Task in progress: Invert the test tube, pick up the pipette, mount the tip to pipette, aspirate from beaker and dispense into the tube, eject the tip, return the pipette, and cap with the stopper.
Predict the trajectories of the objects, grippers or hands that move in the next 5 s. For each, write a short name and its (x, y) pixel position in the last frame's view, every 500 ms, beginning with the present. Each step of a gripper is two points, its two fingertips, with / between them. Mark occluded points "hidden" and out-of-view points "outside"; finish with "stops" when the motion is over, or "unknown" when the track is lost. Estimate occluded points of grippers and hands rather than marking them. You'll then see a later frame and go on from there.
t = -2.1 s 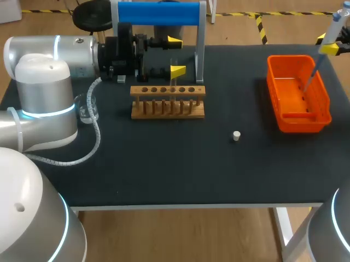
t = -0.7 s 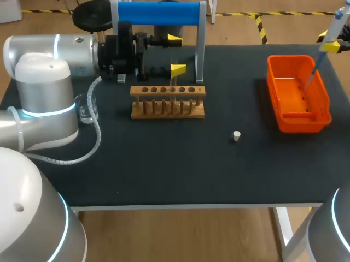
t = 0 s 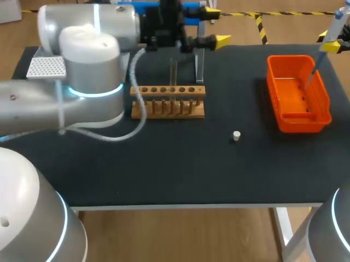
robot's left gripper: (223, 14)/(231, 36) (263, 5)/(273, 26) (287, 5)/(294, 18) (291, 11)/(291, 11) (303, 8)/(303, 8) (325, 2)/(325, 2) (338, 3)/(338, 3) (343, 5)/(343, 5) (344, 6)/(344, 6) stops

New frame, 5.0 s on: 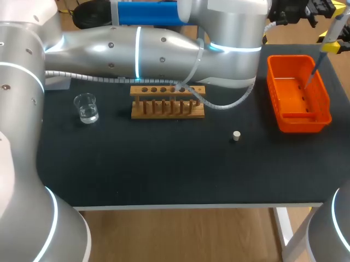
grey and blue pipette: (332, 35) (331, 37) (331, 39) (330, 39) (330, 40) (330, 40) (330, 40) (331, 40) (332, 41) (332, 43) (332, 39)
clear pipette tip: (308, 82) (308, 83) (308, 85) (309, 86) (310, 86) (309, 86) (309, 86) (309, 84) (306, 84) (287, 99) (294, 92)
robot's left gripper: (346, 7)/(346, 7) (344, 10)/(344, 10) (343, 13)/(343, 13) (341, 14)/(341, 14) (340, 14)/(340, 14) (341, 14)/(341, 14) (340, 13)/(340, 13) (340, 14)/(340, 14) (343, 17)/(343, 17) (343, 21)/(343, 21) (341, 14)/(341, 14)

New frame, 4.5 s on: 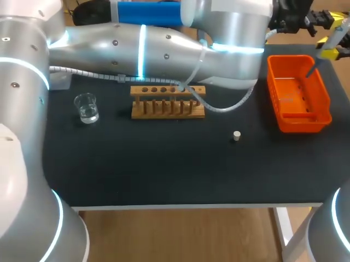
grey and blue pipette: (332, 43) (332, 39) (332, 36) stops
clear pipette tip: (287, 99) (294, 92) (300, 87) stops
robot's left gripper: (343, 21)/(343, 21) (341, 14)/(341, 14) (336, 7)/(336, 7) outside outside outside/(296, 15) (260, 21)/(264, 43) (229, 40)/(235, 62) (209, 43)/(214, 64) (203, 46)/(210, 67) (204, 46)/(210, 67)

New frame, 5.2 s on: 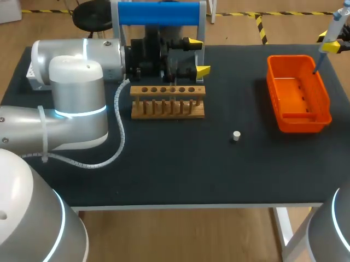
grey and blue pipette: (332, 35) (322, 41) (293, 53) (266, 62) (243, 65) (226, 65) (214, 65) (205, 63) (202, 62) (201, 63) (201, 65)
robot's left gripper: (204, 46)/(210, 67) (204, 46)/(210, 67) (204, 46)/(210, 67) (204, 46)/(210, 67) (204, 46)/(210, 67) (204, 46)/(210, 67) (204, 46)/(210, 67) (204, 46)/(210, 67) (204, 46)/(210, 67) (205, 51)/(207, 59) (205, 52)/(207, 58)
robot's right gripper: (321, 46)/(317, 40) (312, 52)/(307, 46) (281, 66)/(277, 61) (252, 77)/(248, 71) (228, 81)/(225, 75) (214, 76)/(211, 70) (203, 78)/(200, 73) (194, 75)/(192, 69) (190, 74)/(189, 69) stops

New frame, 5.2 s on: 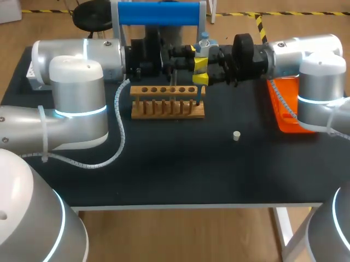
grey and blue pipette: (201, 65) (201, 65) (201, 65) (201, 65) (201, 65) (201, 65) (201, 65) (194, 65) (185, 65) (176, 64) (145, 58)
robot's left gripper: (206, 53)/(208, 59) (206, 53)/(208, 59) (206, 53)/(208, 59) (206, 53)/(208, 59) (206, 53)/(208, 59) (206, 53)/(208, 59) (206, 53)/(208, 59) (206, 53)/(208, 59) (206, 53)/(208, 59) (186, 52)/(188, 57) (148, 46)/(151, 51)
robot's right gripper: (190, 77)/(187, 66) (212, 78)/(205, 58) (221, 54)/(218, 37) (200, 32)/(202, 16) (189, 28)/(193, 13) (186, 27)/(193, 11) (183, 27)/(190, 11) stops

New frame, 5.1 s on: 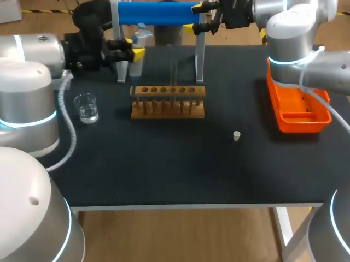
grey and blue pipette: (137, 57) (115, 47) (118, 37) (122, 29) (127, 25) (129, 24) (127, 23) (125, 22) (126, 22) stops
robot's left gripper: (141, 44)/(144, 49) (117, 34)/(121, 38) (116, 22)/(122, 25) (123, 12)/(129, 15) (126, 7)/(133, 9) (128, 7)/(134, 9) (124, 7)/(131, 9) stops

